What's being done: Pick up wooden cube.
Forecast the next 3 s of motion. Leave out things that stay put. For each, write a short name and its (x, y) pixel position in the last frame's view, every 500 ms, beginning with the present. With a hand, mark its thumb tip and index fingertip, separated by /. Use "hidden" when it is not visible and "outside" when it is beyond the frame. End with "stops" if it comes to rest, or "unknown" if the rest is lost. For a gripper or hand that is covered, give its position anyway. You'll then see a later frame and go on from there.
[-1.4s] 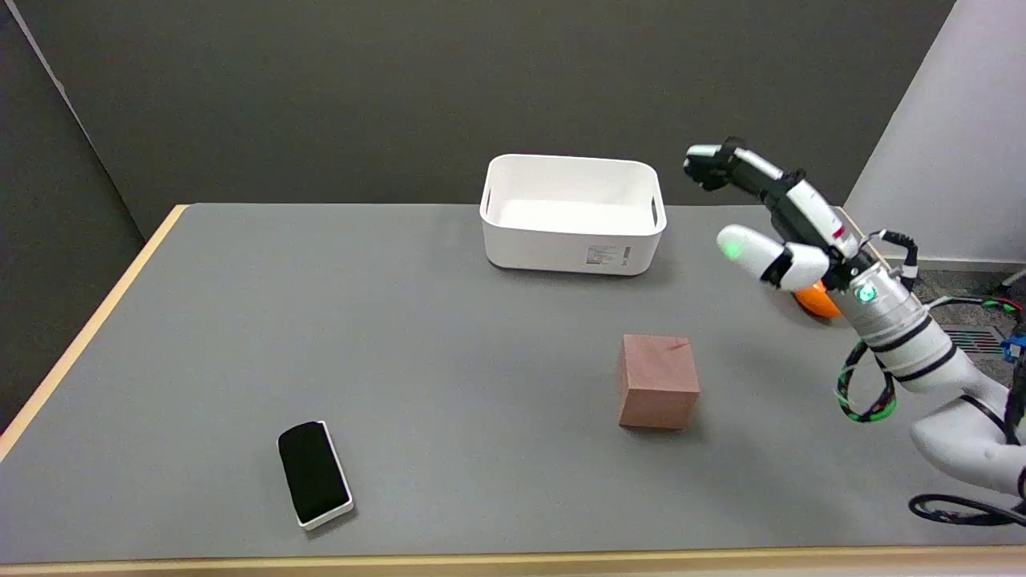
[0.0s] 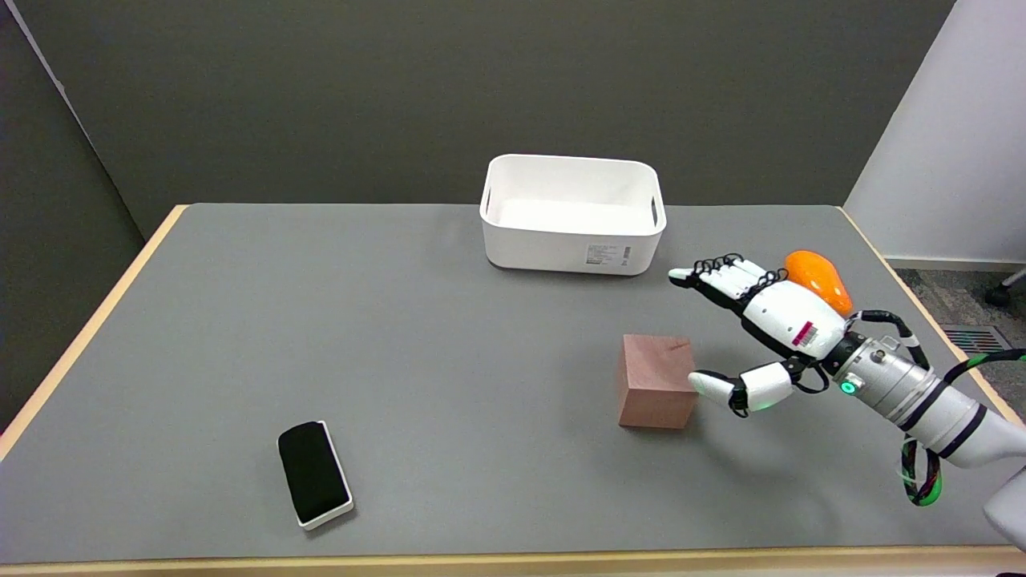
reddish-brown wooden cube: (657, 381) (657, 381) (657, 381) (657, 381) (656, 380) (655, 356) (654, 324)
white robot hand: (689, 378)/(670, 276) (680, 393)/(659, 288) (669, 405)/(647, 300) (653, 407)/(633, 306) (642, 407)/(634, 322) (638, 389)/(642, 308) (635, 362)/(644, 277)

